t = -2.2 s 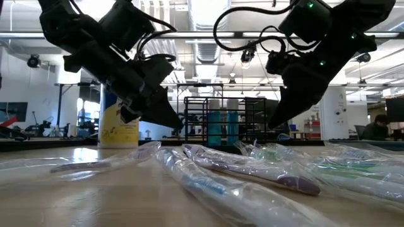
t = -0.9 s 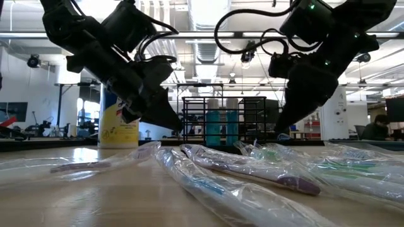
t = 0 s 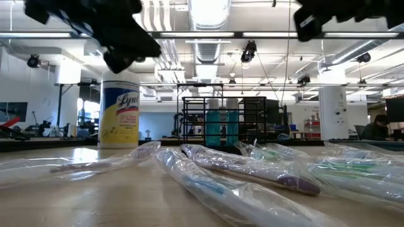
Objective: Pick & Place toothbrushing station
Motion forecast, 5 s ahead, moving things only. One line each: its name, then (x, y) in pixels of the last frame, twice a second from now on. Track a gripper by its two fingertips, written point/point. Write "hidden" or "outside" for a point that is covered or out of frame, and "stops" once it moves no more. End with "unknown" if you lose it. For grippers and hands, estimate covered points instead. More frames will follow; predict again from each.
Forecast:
wrapped purple toothbrush: (79, 165) (79, 165) (79, 165) (79, 165) (78, 165) (79, 152) (93, 92) (177, 19) (188, 42) (200, 67) (202, 86)
robot's left gripper: (157, 48)/(156, 43) (123, 60)/(123, 60) (114, 77)/(114, 76) (115, 119)/(122, 114) (125, 149)/(134, 150) (124, 160)/(125, 160) (153, 76)/(153, 76) outside (187, 17)/(187, 17) (202, 41)/(202, 41) (207, 68)/(207, 68)
robot's right gripper: outside (324, 7)/(324, 8) (343, 22)/(343, 23) (344, 11)/(344, 11) (343, 10)/(343, 10) (342, 11)/(341, 12) (339, 13)/(339, 13) (334, 12)/(334, 12) stops

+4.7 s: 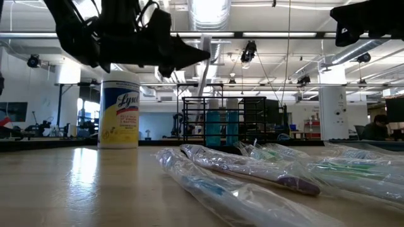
wrapped purple toothbrush: (203, 79) (201, 91) (200, 101) stops
wrapped purple toothbrush: (250, 169) (250, 169) (250, 169) (250, 169) (250, 169) (250, 169) (250, 169) (250, 169) (246, 167) (240, 166) (235, 167)
robot's left gripper: (205, 54)/(205, 54) (207, 74)/(207, 74) (206, 75)/(208, 71) (202, 49)/(202, 36) (179, 34)/(168, 14) (176, 86)/(177, 59) (181, 133)/(195, 116) (183, 140)/(194, 131) (184, 139)/(194, 131) (184, 150)/(191, 146) (202, 128)/(202, 128)

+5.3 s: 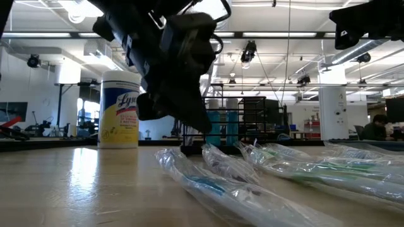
wrapped purple toothbrush: (232, 168) (232, 168) (234, 166) (245, 170) (241, 165) (241, 164) (244, 165) (250, 166) (242, 164) (217, 151) (208, 57)
wrapped green toothbrush: (325, 174) (325, 174) (325, 174) (325, 174) (325, 174) (326, 176) (328, 178) (331, 180) (331, 185) (329, 179) (256, 111)
wrapped blue toothbrush: (235, 195) (235, 195) (235, 195) (235, 195) (235, 195) (235, 195) (235, 195) (235, 195) (228, 195) (195, 195) (188, 195)
robot's left gripper: (204, 121)/(204, 120) (203, 120)/(218, 101) (215, 140)/(232, 131) (203, 155)/(217, 155) (206, 134)/(220, 132) (216, 129)/(230, 125) (213, 149)/(231, 144) (227, 140)/(247, 134) (228, 161)/(247, 157) (229, 143)/(230, 142) (224, 27)/(224, 27)

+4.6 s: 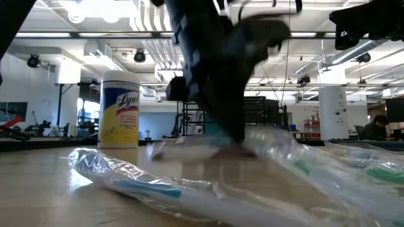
wrapped purple toothbrush: (211, 149) (207, 34) (188, 105) (167, 141) (161, 154) (163, 147) (175, 107) (187, 67) (196, 33) (191, 23) (187, 14)
wrapped green toothbrush: (328, 178) (238, 95) (255, 147) (252, 169) (256, 178) (265, 179) (269, 179) (273, 180) (276, 180) stops
robot's left gripper: (231, 128)/(231, 128) (214, 26)/(214, 26) (202, 98)/(202, 98) (182, 117)/(182, 117) (172, 125)/(176, 119) (164, 141)/(168, 140) (161, 154)/(163, 154) (176, 118)/(176, 118) (195, 18)/(196, 18) (191, 0)/outside outside
robot's right gripper: (331, 16)/(330, 16) (331, 16)/(330, 16) (329, 17)/(329, 17) (329, 17)/(329, 17) (329, 17)/(329, 17) (329, 17)/(329, 17) (329, 17)/(329, 17) (329, 17)/(329, 17) outside outside outside

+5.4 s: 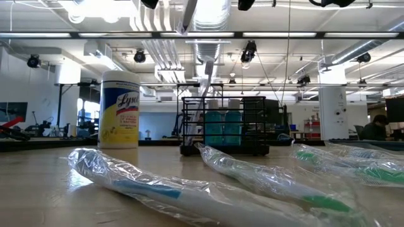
wrapped purple toothbrush: (189, 9) (189, 14) (189, 16) (189, 17) (189, 20) (189, 22) (186, 26) (183, 37) (190, 54) (196, 71) (200, 84)
robot's left gripper: outside outside outside outside outside outside (193, 7)/(193, 6) (194, 23)/(194, 22) (208, 51)/(208, 50) (205, 56)/(205, 55) (206, 73)/(206, 72)
robot's right gripper: outside outside outside outside outside outside outside (302, 9)/(302, 9) (314, 3)/(314, 3) stops

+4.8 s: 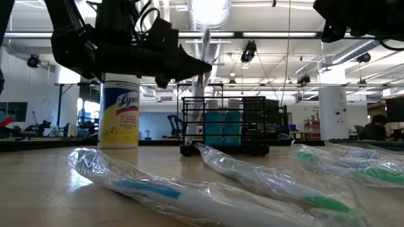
wrapped purple toothbrush: (200, 81) (200, 89) (202, 98) (203, 102) stops
robot's left gripper: (206, 66)/(206, 66) (204, 75)/(207, 71) (201, 64)/(207, 56) (195, 33)/(199, 26) (219, 23)/(219, 22) (234, 58)/(234, 58) (220, 71)/(220, 71) (221, 60)/(221, 60) (217, 63)/(222, 59) (217, 74)/(223, 70) (220, 76)/(223, 74)

